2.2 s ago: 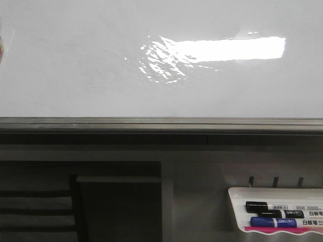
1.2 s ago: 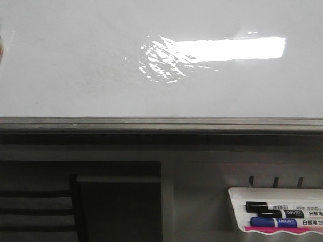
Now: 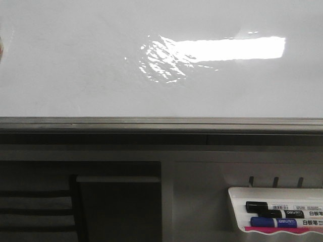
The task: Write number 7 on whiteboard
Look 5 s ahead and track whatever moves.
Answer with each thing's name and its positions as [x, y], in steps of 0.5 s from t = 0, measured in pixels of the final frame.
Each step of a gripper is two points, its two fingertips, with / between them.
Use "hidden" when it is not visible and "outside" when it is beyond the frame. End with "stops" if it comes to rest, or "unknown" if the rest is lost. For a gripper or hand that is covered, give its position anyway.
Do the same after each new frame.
white marker with taped red magnet: [1, 49] [1, 49] [1, 49] [1, 49] [1, 49] [1, 49] [1, 47] [2, 44] hidden [19, 30] [87, 71]

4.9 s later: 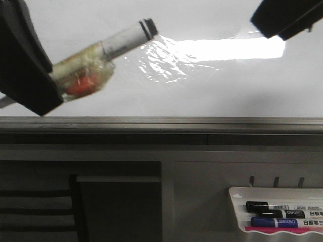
white marker with taped red magnet: [81, 68] [113, 83] [117, 78] [120, 74] [120, 75] [119, 77] [123, 76] [150, 71] [229, 43] [285, 20] [245, 17]
left gripper: [52, 108]/[49, 72] [90, 119]/[87, 85] [95, 113]/[92, 80] [100, 108]/[96, 76] [99, 109]/[95, 77] [98, 110]/[94, 79] [102, 110]/[100, 77] [116, 113]/[114, 71] [57, 55]/[52, 41] [9, 9]/[3, 18] outside
right gripper: [259, 28]/[282, 37] [144, 77]/[153, 71] [135, 70]/[146, 66] [128, 67]/[140, 63] [129, 74]/[139, 67] [129, 82]/[138, 72] [132, 82]/[141, 72] [164, 78]/[171, 64] [243, 46]/[248, 35] [299, 20]/[302, 11] [258, 16]/[262, 8]

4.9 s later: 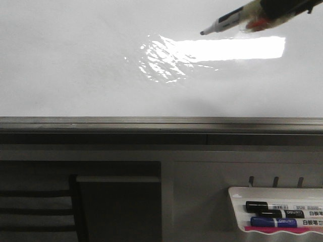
white marker with taped red magnet: [253, 14] [212, 28] [224, 42] [240, 43] [236, 86] [255, 22] [259, 20] [259, 20] [262, 22] [264, 23] [181, 40]
left gripper: outside [3, 28]/[1, 33] [3, 27]/[1, 32] [5, 22]/[1, 30] [4, 24]/[10, 7] [14, 11]/[19, 2] [162, 56]/[170, 42] [231, 57]/[231, 36] [236, 54]/[241, 29] [238, 56]/[243, 31] [158, 67]/[163, 47]
right gripper: [267, 14]/[271, 5] [221, 24]/[227, 18] [231, 40]/[237, 33] [249, 39]/[254, 32] [241, 83]/[249, 75] [270, 21]/[277, 10] [280, 21]/[285, 8] [282, 21]/[287, 7] [285, 23]/[290, 8] [286, 24]/[291, 9] outside

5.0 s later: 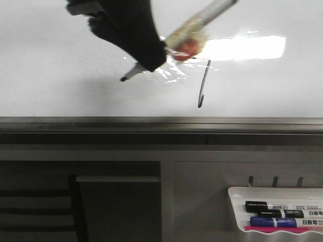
white marker with taped red magnet: [181, 40] [44, 47] [13, 53] stops
left gripper: [158, 67]/[163, 47] [31, 67]/[36, 26] [10, 79]/[15, 36] [9, 79]/[14, 38] outside outside outside outside outside outside outside

